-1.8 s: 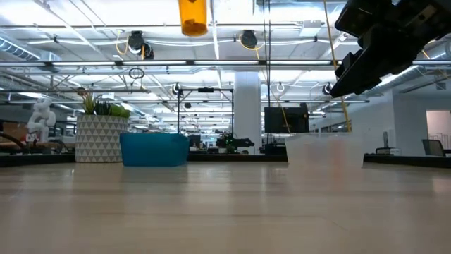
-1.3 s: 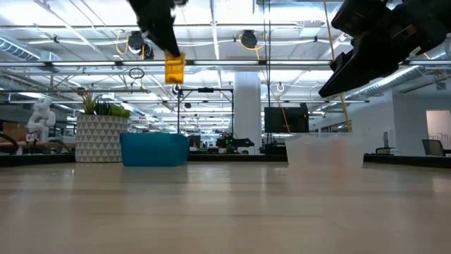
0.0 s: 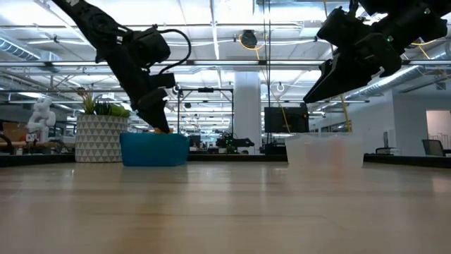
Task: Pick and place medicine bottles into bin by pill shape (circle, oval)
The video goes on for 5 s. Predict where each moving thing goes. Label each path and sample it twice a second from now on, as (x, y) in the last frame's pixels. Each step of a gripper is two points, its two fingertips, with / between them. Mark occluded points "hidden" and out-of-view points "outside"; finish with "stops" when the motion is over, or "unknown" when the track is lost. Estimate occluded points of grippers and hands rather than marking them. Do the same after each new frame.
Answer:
amber bottle of oval capsules: hidden hidden hidden hidden hidden hidden (424, 148) (403, 148) stops
robot's left gripper: (164, 131)/(169, 132) (166, 133)/(171, 136) (174, 121)/(180, 123) (188, 95)/(191, 93) (195, 81)/(195, 74) (201, 60)/(201, 45) (226, 46)/(224, 20) (294, 47)/(305, 3) (354, 68)/(383, 32) (378, 104)/(423, 87) (377, 118)/(420, 120)
robot's right gripper: (308, 101)/(305, 101) (309, 100)/(306, 101) (315, 99)/(310, 101) (375, 78)/(364, 86) outside outside (432, 182)/(412, 185) (446, 136)/(427, 141) outside outside outside

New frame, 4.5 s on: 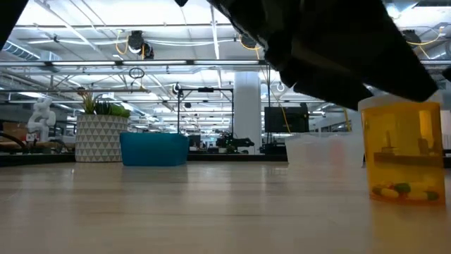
amber bottle of oval capsules: (403, 148) (402, 148) (402, 148) (280, 49) (199, 29) (154, 64) (146, 104) (144, 123) (140, 134) (139, 141) hidden
robot's left gripper: (378, 104)/(423, 87) (377, 118)/(420, 120) (391, 115)/(418, 114) (304, 19)/outside (184, 2)/outside (156, 58)/(160, 56) (147, 93)/(152, 94) (145, 111)/(151, 114) (142, 123)/(149, 126) (140, 133)/(147, 137) (141, 133)/(150, 138)
robot's right gripper: outside outside outside outside/(448, 101) (440, 82)/(424, 90) (412, 86)/(401, 92) (391, 91)/(383, 96) (362, 98)/(358, 102) (338, 91)/(335, 92) stops

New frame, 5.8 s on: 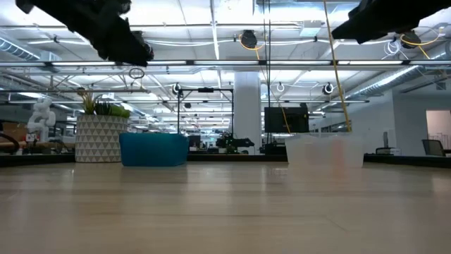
robot's left gripper: (148, 67)/(152, 61) (148, 50)/(148, 50) (138, 48)/(137, 48) (119, 61)/(119, 61) (112, 71)/(112, 71) (103, 64)/(103, 64) (98, 44)/(98, 44) (93, 44)/(93, 44) (99, 55)/(99, 55) (101, 57)/(101, 57) (105, 62)/(105, 62)
robot's right gripper: (333, 35)/(333, 36) (352, 39)/(352, 39) (360, 47)/(360, 47) (365, 55)/(365, 55) (366, 58)/(366, 58) (368, 52)/(368, 52) (374, 50)/(374, 50) (372, 52)/(372, 52) stops

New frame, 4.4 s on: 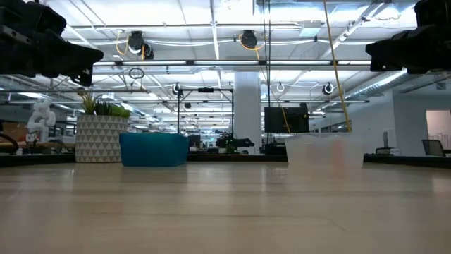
robot's right gripper: (369, 53)/(369, 53) (369, 53)/(369, 53) (369, 53)/(369, 53) (369, 53)/(369, 53) (369, 53)/(369, 53) (368, 59)/(368, 59) (357, 70)/(357, 70) (354, 73)/(354, 73) stops

